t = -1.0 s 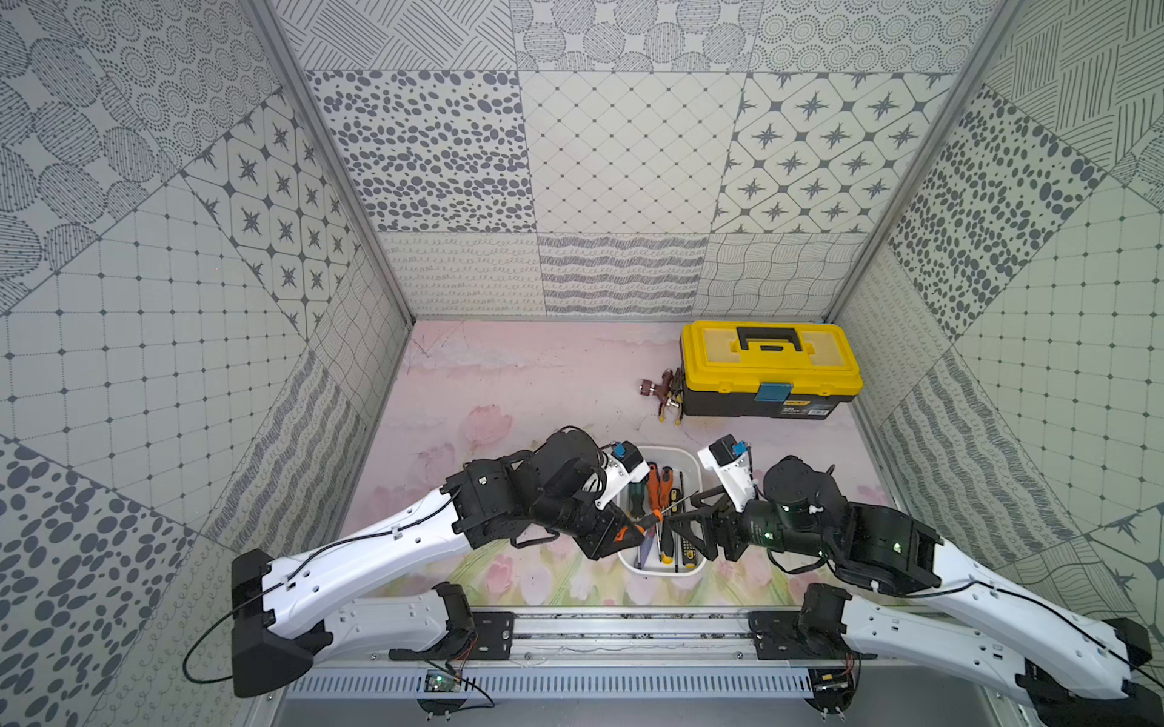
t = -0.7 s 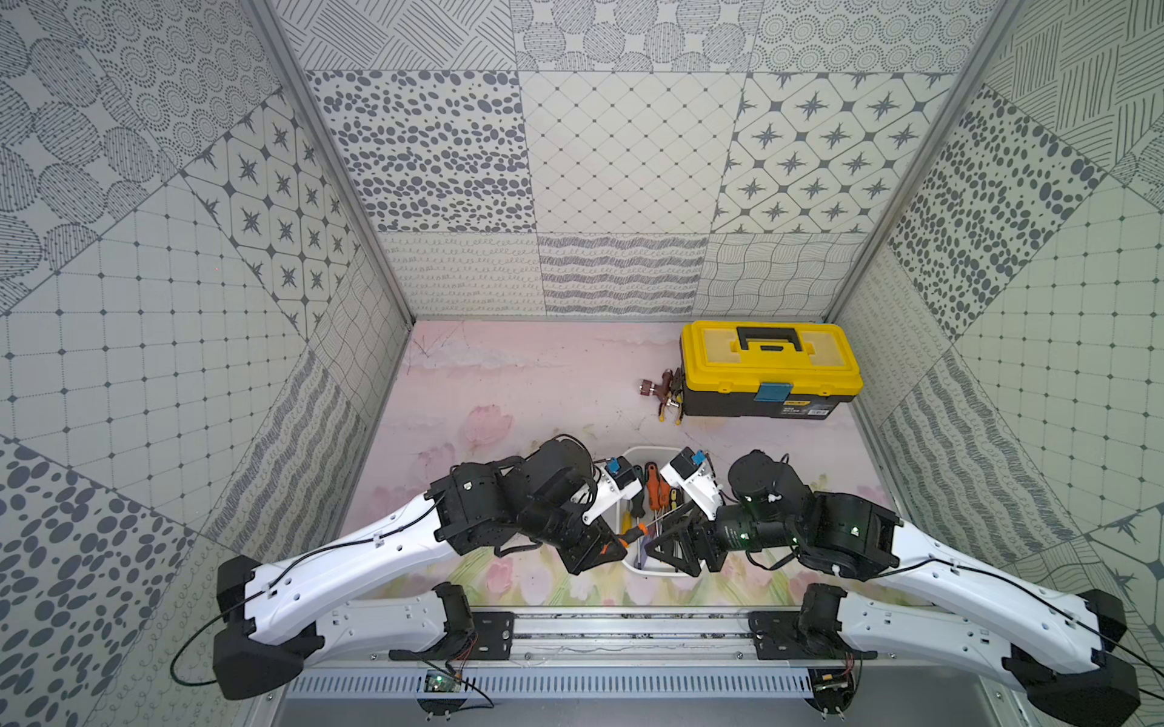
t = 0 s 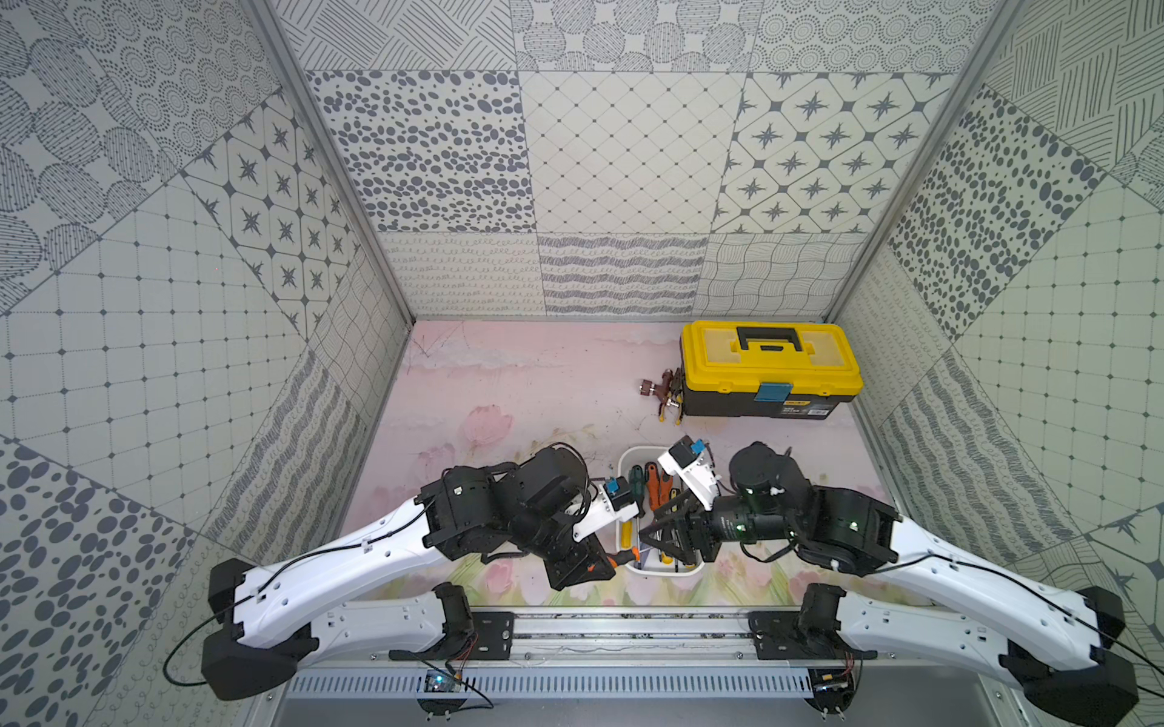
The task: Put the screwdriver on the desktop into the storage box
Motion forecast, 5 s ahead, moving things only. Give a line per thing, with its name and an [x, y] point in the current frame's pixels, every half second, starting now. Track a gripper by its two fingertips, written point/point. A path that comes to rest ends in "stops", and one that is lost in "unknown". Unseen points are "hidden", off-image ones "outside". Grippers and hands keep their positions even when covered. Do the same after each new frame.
orange and black screwdriver: [617, 560] [611, 569] [607, 573] [601, 580] [598, 584] [603, 569] [608, 553] [612, 555] [614, 569] [634, 559] [686, 516]
robot's left gripper: [605, 561]/[611, 575] [603, 566]/[608, 581] [600, 568]/[605, 583] [596, 571]/[601, 586] [589, 579]/[593, 595] [594, 565]/[599, 580] [602, 548]/[608, 562] [604, 552]/[610, 565] [604, 562]/[609, 576] [602, 537]/[615, 569] [579, 479]/[618, 511]
robot's right gripper: [640, 538]/[654, 517] [624, 569]/[631, 548] [618, 580]/[624, 563] [612, 590]/[619, 569] [610, 589]/[613, 582] [617, 604]/[625, 573] [629, 616]/[636, 586] [652, 577]/[660, 555] [643, 581]/[651, 565] [637, 582]/[637, 580] [668, 535]/[671, 535]

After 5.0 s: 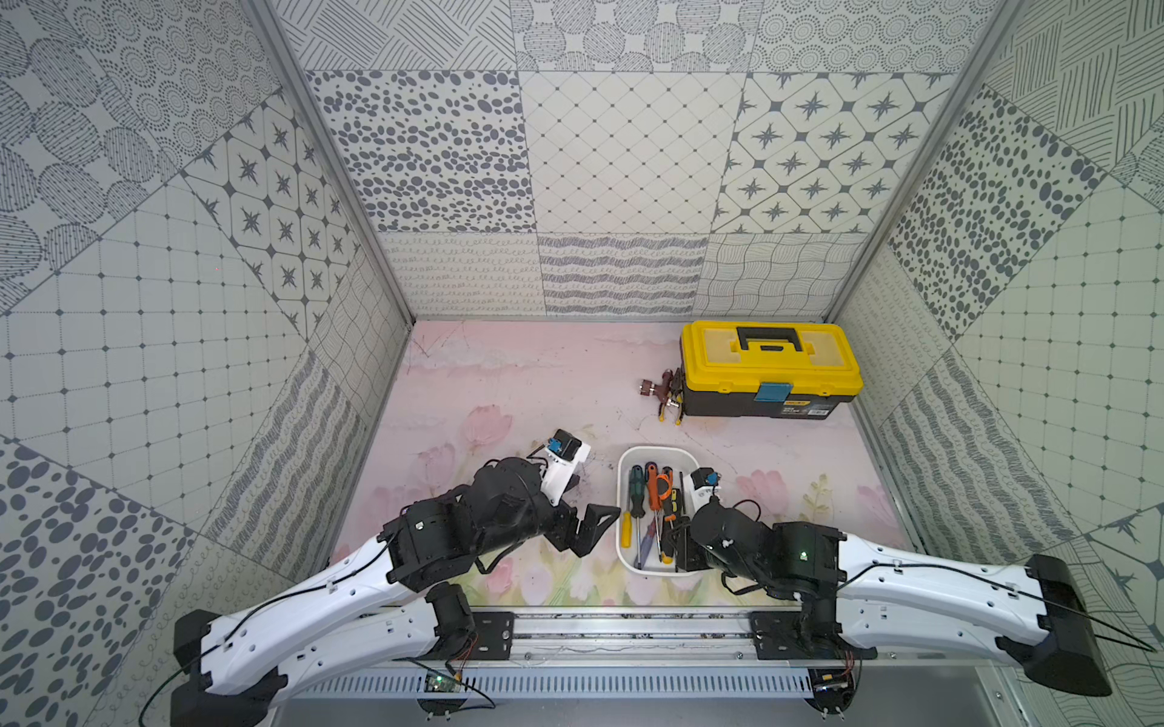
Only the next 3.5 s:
robot's left gripper: [579, 479]/[618, 511] [578, 483]/[621, 500] [575, 464]/[622, 475] [480, 416]/[533, 411] [422, 459]/[467, 443] [451, 445]/[494, 435] [466, 433]/[508, 427] [469, 432]/[511, 427]
robot's right gripper: [668, 535]/[671, 535] [680, 524]/[690, 526] [677, 496]/[709, 499] [775, 461]/[824, 479] [815, 454]/[860, 482] [758, 416]/[800, 425] [752, 411]/[795, 416] [753, 411]/[796, 416]

